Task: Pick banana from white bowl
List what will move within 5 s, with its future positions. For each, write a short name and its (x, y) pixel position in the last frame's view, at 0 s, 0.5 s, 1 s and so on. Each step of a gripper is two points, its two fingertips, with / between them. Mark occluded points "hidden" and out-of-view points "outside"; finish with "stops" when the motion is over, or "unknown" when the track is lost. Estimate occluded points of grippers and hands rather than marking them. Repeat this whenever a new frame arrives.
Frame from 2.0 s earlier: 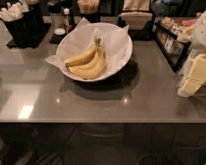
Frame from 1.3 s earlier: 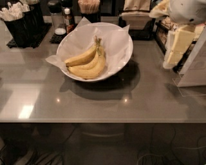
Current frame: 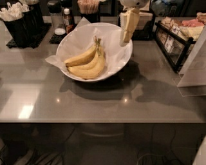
robot gripper: (123, 44)/(100, 0) (115, 45)/(93, 6) (107, 46)/(86, 11) (99, 47)/(80, 17) (93, 49)/(78, 23) (87, 50)/(75, 29) (86, 54)/(75, 35) (86, 60)/(76, 40) (86, 62)/(76, 43) (86, 61)/(76, 41) (86, 61)/(78, 41)

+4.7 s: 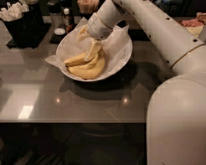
yellow banana: (83, 56) (83, 56) (83, 56) (83, 56) (82, 56) (80, 56) (79, 56) (82, 53) (86, 44) (85, 30) (85, 25)
robot gripper: (86, 60)/(77, 41) (87, 61)/(78, 41) (86, 62)/(77, 43) (84, 63)/(76, 46) (83, 63)/(76, 49) (82, 62)/(77, 51) (81, 61)/(77, 53) (84, 58)/(79, 49) (89, 48)/(79, 36) (91, 34)/(83, 18) (91, 31)/(84, 13)

